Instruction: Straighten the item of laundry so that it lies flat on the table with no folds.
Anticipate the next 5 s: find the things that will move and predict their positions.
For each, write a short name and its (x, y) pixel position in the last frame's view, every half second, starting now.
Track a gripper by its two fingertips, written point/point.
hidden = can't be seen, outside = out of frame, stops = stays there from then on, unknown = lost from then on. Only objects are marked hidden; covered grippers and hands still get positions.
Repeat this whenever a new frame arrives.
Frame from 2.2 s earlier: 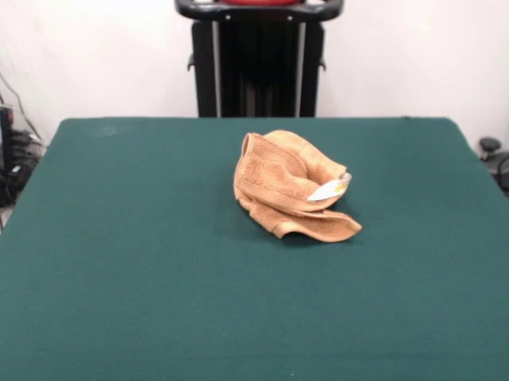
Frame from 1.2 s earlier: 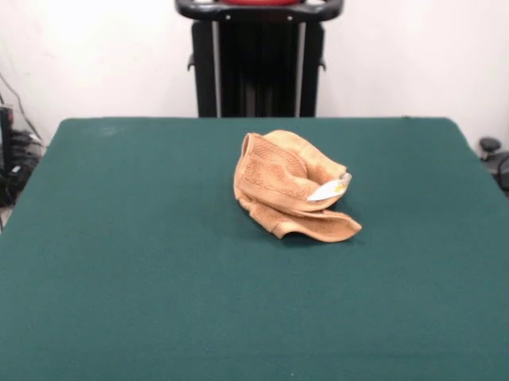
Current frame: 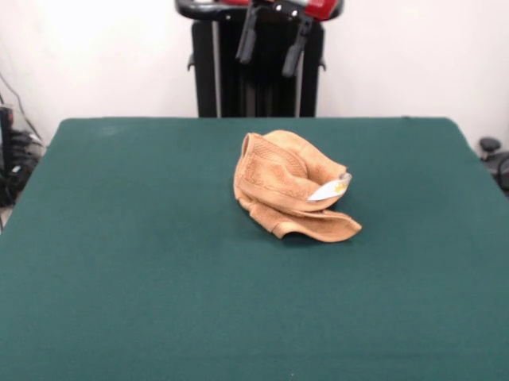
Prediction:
gripper: (285, 74)/(252, 63) (276, 89)/(242, 77) (272, 98)/(238, 85) (273, 122)/(238, 110) (286, 128)/(248, 120) (339, 123)/(298, 119) (366, 127)/(330, 127) (373, 120)/(340, 120) (347, 111)/(316, 109) (330, 124)/(299, 121) (313, 141)/(284, 137)

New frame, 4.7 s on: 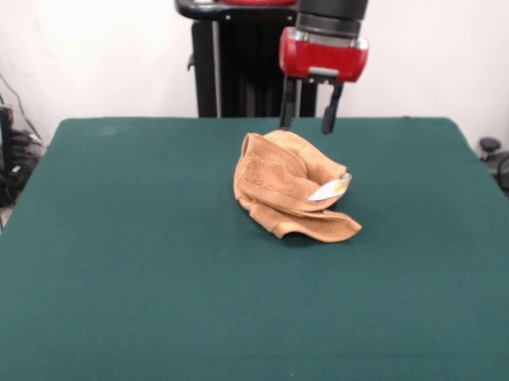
gripper: (324, 131)/(293, 128) (309, 141)/(280, 137) (311, 140)/(282, 136) (317, 141)/(288, 137) (316, 142)/(287, 138) (316, 143)/(286, 139) (315, 142)/(284, 137) (317, 137)/(286, 132) (310, 139)/(279, 135) (313, 153)/(281, 150) (338, 162)/(304, 161)

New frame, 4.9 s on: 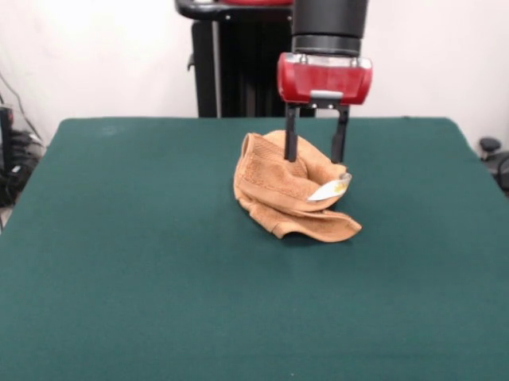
gripper: (334, 162)/(300, 160) (344, 164)/(310, 163) (363, 167)/(331, 167) (362, 167)/(333, 168) (357, 166)/(330, 167) (354, 172)/(326, 172) (353, 178)/(324, 177) (352, 182)/(324, 182) (351, 189)/(322, 189) (349, 187)/(321, 188) (351, 181)/(324, 182)

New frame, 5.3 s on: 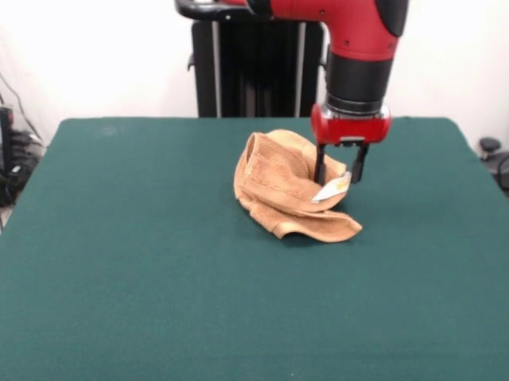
orange towel: (293, 187) (294, 187) (294, 189) (293, 191) (292, 192) (292, 193) (292, 194) (295, 196) (299, 201) (310, 205) (342, 206)
gripper: (352, 181)/(326, 181) (349, 185)/(323, 185) (350, 191)/(324, 191) (350, 196)/(323, 196) (350, 195)/(323, 195) (342, 195)/(331, 195) (337, 195)/(337, 195) (344, 193)/(343, 193) (350, 187)/(350, 187) (352, 163)/(351, 163) (377, 134)/(376, 134)

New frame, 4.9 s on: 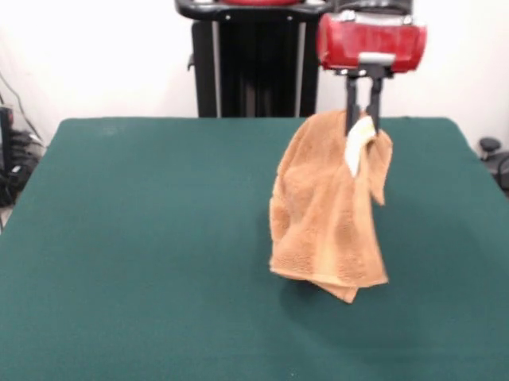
orange towel: (330, 205) (391, 210) (362, 176) (358, 147) (390, 161) (430, 183) (487, 214) (456, 236) (435, 237) (387, 214) (335, 172)
gripper: (367, 137)/(367, 137) (434, 113)/(433, 113) (407, 22)/(407, 22) outside outside outside outside outside (490, 110)/(489, 110) (447, 67)/(446, 67) (362, 32)/(362, 32)

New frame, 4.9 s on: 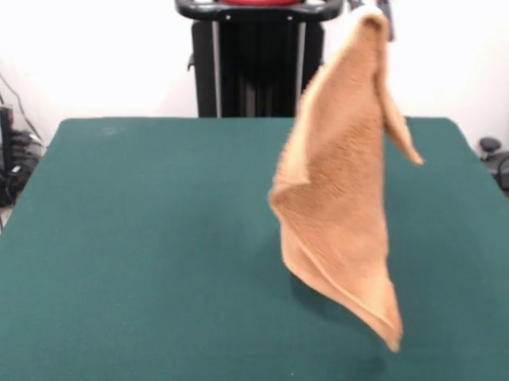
orange towel: (341, 181) (308, 137) (354, 129) (432, 170) (463, 206) (466, 214) (461, 213) (452, 215) (444, 206) (444, 184) (438, 155)
gripper: (377, 36)/(376, 36) outside outside outside outside outside outside (504, 127)/(504, 127) (474, 124)/(474, 124) (490, 80)/(489, 80) (490, 38)/(490, 38)

